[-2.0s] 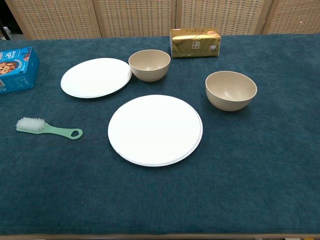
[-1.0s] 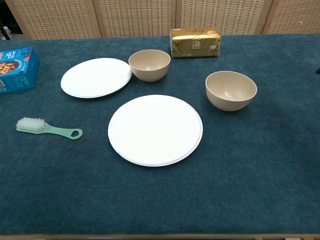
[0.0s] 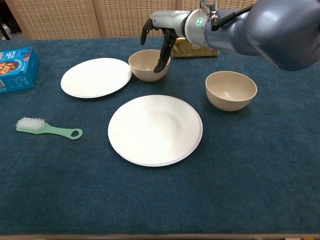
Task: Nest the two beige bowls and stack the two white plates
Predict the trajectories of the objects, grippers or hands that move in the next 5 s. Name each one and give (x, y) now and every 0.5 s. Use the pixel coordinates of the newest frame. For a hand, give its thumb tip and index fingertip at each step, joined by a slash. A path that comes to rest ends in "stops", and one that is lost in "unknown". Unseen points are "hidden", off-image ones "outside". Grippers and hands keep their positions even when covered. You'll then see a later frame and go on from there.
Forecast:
beige bowl: (150, 65) (150, 65) (154, 63) (161, 47) (192, 25) (244, 40) (238, 63) (232, 76) (230, 81) (232, 85) (232, 85)
right robot hand: (155, 71)/(142, 44) (166, 74)/(158, 58) (163, 69)/(161, 60) (170, 53)/(168, 45) (206, 33)/(203, 24) (262, 49)/(259, 41) (255, 74)/(252, 66) (250, 85)/(246, 78) (248, 87)/(237, 79) (251, 92)/(222, 66) (246, 96)/(215, 68)

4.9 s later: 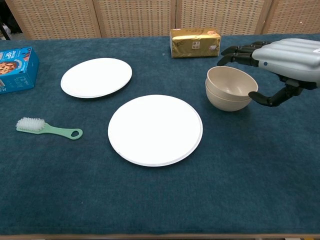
left robot hand: outside outside outside outside outside outside outside (11, 149)/(49, 96) (72, 163)/(103, 120) (112, 164)/(134, 131) (124, 149)/(135, 139)
right robot hand: (250, 94)/(218, 65) (230, 106)/(202, 79) (221, 115)/(194, 88) (221, 120)/(193, 94) (220, 120)/(192, 94) (229, 98)/(198, 57) outside outside outside outside outside

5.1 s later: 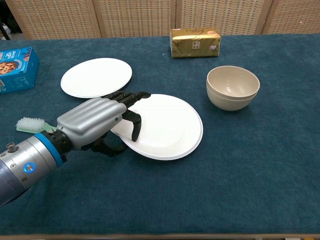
white plate: (157, 127) (158, 117) (147, 75) (123, 38) (100, 39) (86, 62) (79, 79) (82, 80) (92, 73) (85, 77) (85, 77)
left robot hand: (126, 145)/(134, 140) (128, 124)/(134, 121) (118, 65)/(121, 57) (96, 25)/(98, 13) (75, 30)/(76, 21) (61, 61)/(63, 56) (52, 90)/(61, 79) (64, 96)/(76, 79) (79, 91)/(90, 73) (59, 94)/(74, 49) (58, 103)/(82, 53)

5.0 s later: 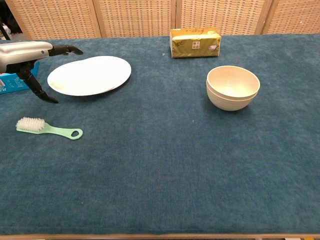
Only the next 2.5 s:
white plate: (85, 77) (85, 77) (90, 74) (93, 74) stops
left robot hand: (58, 103)/(82, 53) (67, 100)/(88, 55) (76, 95)/(95, 52) (72, 94)/(90, 51) (41, 94)/(58, 42) (7, 94)/(22, 33)

